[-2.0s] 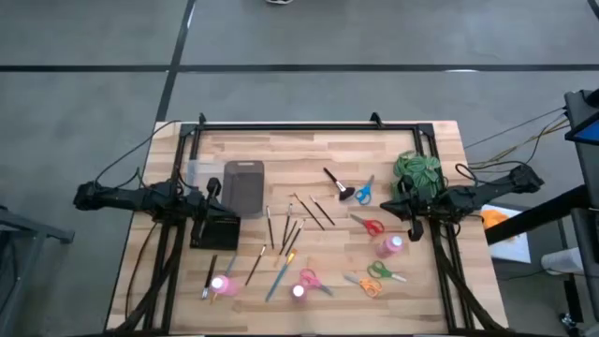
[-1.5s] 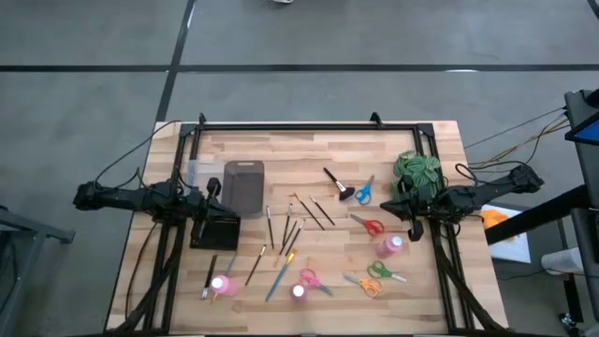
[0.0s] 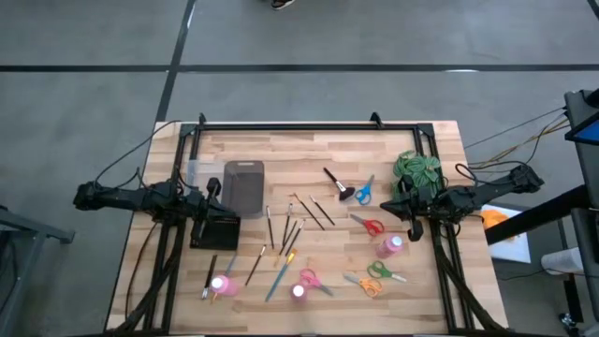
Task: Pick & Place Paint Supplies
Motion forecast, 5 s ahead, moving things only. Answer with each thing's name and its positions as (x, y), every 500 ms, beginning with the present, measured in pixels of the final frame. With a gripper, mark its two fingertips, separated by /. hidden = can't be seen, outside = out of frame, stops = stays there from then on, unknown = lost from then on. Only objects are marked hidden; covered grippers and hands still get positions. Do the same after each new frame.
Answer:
robot's left gripper: (236, 215)/(236, 215) (236, 215)/(236, 215) (232, 211)/(232, 211) (226, 212)/(226, 212) (243, 231)/(243, 231) (247, 253)/(247, 253) (237, 264)/(237, 264) (232, 266)/(232, 266) (228, 261)/(228, 262) (219, 267)/(231, 274) (211, 274)/(227, 284)

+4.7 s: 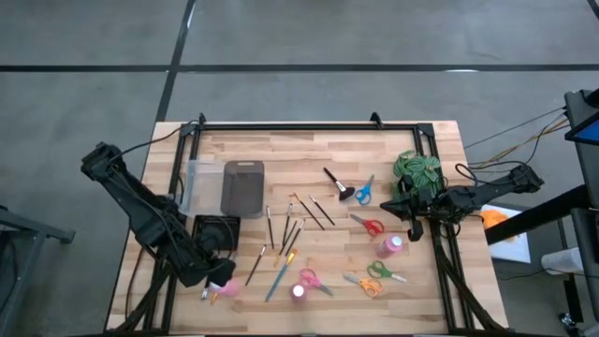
bright pink paint bottle: (224, 286) hidden (224, 286) (224, 286) (224, 286) (224, 285) (224, 285) (224, 284) (229, 279) (247, 254) (249, 213)
robot's left gripper: (217, 271)/(231, 278) (215, 276)/(231, 288) (211, 277)/(228, 290) (212, 279)/(228, 292) (212, 280)/(228, 293) (215, 281)/(227, 292) (216, 281)/(227, 291) (217, 281)/(227, 290) (222, 280)/(232, 288) (241, 256)/(250, 265) (240, 208)/(249, 217)

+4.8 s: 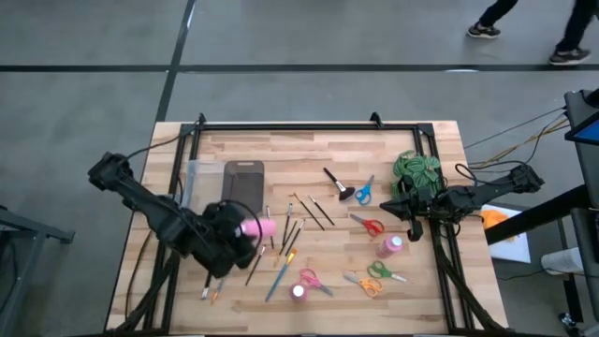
bright pink paint bottle: (256, 227) (239, 191) (220, 172) (210, 160) (197, 160) (193, 166) (196, 171) stops
robot's left gripper: (246, 224)/(255, 234) (227, 189)/(238, 195) (209, 172)/(221, 174) (200, 158)/(212, 158) (191, 165)/(204, 163) (183, 168)/(196, 166) (188, 171)/(200, 169) (190, 174)/(202, 172) (188, 175)/(204, 172) stops

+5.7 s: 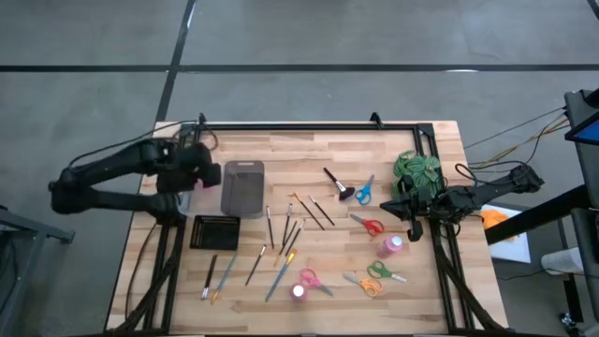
robot's left gripper: (195, 188)/(212, 185) (218, 203)/(234, 207) (255, 240)/(266, 255) (278, 270)/(283, 292) (294, 276)/(295, 299) (297, 276)/(300, 299) (300, 274)/(303, 297) (301, 276)/(304, 298) (303, 279)/(304, 295) stops

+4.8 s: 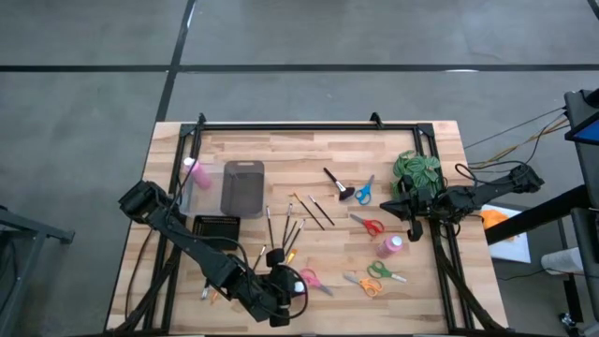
dusty pink paint bottle: (299, 290) (297, 286) (275, 260) (242, 233) (226, 212) (219, 191) hidden hidden hidden hidden hidden
robot's left gripper: (303, 283)/(304, 291) (301, 277)/(302, 285) (274, 244)/(278, 251) (236, 210)/(241, 216) (218, 191)/(223, 194) (209, 168)/(216, 170) (200, 150)/(207, 151) (200, 151)/(207, 151) (204, 156)/(211, 156) stops

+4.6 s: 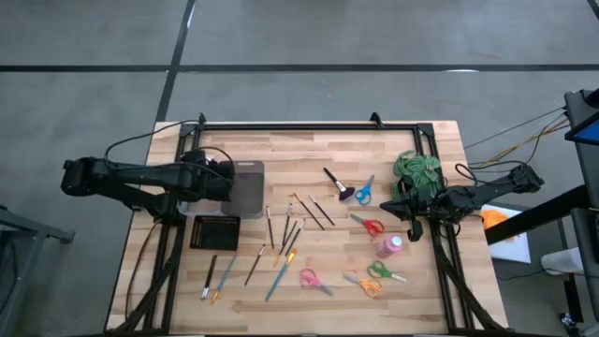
robot's left gripper: (205, 160)/(213, 160) (206, 160)/(214, 160) (204, 162)/(217, 161) (207, 159)/(222, 159) (211, 151)/(227, 152) (241, 156)/(254, 163) (281, 193)/(282, 211) (282, 207)/(280, 224) (282, 207)/(280, 225) (280, 210)/(278, 227) (275, 213)/(274, 229)

